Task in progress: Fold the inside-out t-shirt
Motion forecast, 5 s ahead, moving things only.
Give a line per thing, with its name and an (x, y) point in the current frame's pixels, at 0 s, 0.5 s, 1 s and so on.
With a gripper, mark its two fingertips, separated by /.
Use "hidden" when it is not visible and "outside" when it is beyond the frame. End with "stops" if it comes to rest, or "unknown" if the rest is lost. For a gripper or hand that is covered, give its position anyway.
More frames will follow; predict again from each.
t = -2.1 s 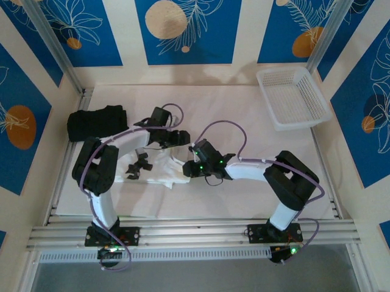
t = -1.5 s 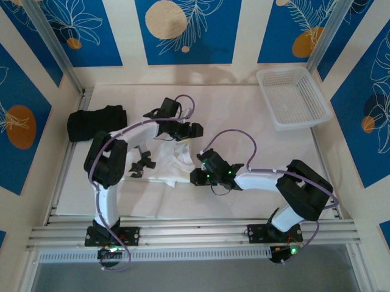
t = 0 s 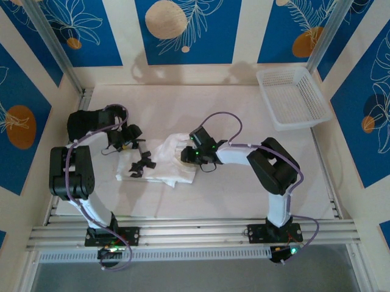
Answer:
white t-shirt with dark print: (158, 160) (158, 160) (161, 158) (182, 161) (187, 163) (192, 165) (193, 165) (193, 165) (192, 163) (191, 159) (193, 156)
robot's left gripper: (128, 143)/(139, 134) (126, 138)/(137, 129) (131, 144)/(142, 135) (154, 172)/(166, 166) (174, 158)/(186, 156) (182, 144)/(192, 141) (165, 129)/(177, 125) (176, 137)/(186, 135) (181, 138)/(183, 138) (179, 118)/(179, 118) (177, 86)/(177, 86)
robot's right gripper: (183, 157)/(189, 158) (176, 165)/(183, 164) (182, 172)/(189, 172) (210, 144)/(215, 146) (205, 140)/(212, 140) (212, 143)/(222, 145) (211, 138)/(225, 142) (207, 141)/(219, 144) (209, 141)/(211, 142) (211, 120)/(211, 120) (214, 87)/(215, 87)

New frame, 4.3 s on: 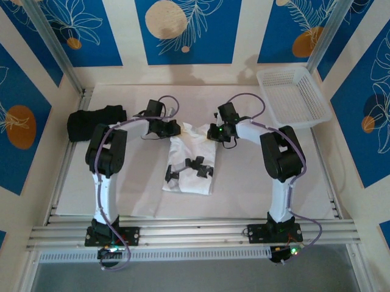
white t-shirt with dark print: (191, 160) (192, 157) (194, 155) (196, 152) (199, 147) (200, 146) (201, 146) (194, 141) (182, 132) (164, 120) (126, 106)
robot's left gripper: (180, 133)/(180, 133) (179, 81)/(180, 80) (177, 128)/(177, 128) (179, 141)/(180, 141) (185, 130)/(187, 130) (170, 131)/(183, 129) (180, 144)/(193, 142) (193, 147)/(197, 147) (188, 143)/(189, 143) (155, 111)/(156, 111) (119, 97)/(120, 97)
robot's right gripper: (209, 136)/(210, 137) (215, 83)/(216, 83) (209, 131)/(210, 131) (215, 151)/(216, 151) (218, 139)/(221, 140) (223, 140)/(233, 141) (221, 148)/(231, 150) (221, 151)/(231, 153) (231, 145)/(241, 146) (235, 145)/(246, 146) (234, 145)/(244, 147)

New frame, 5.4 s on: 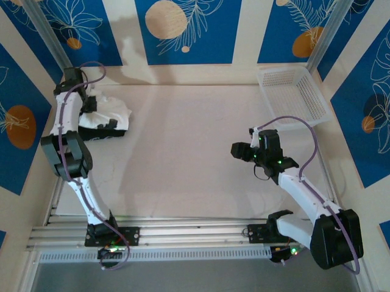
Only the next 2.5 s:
white t-shirt with dark print: (103, 113) (101, 115) (99, 118) stops
robot's left gripper: (87, 109)/(88, 109) (68, 120)/(89, 117) (91, 141)/(110, 129) (105, 143)/(126, 138) (110, 140)/(132, 139) (111, 137)/(132, 136)
robot's right gripper: (233, 147)/(244, 148) (234, 149)/(246, 150) (242, 145)/(265, 146) (258, 151)/(280, 153) (254, 139)/(275, 141) (249, 136)/(268, 137)

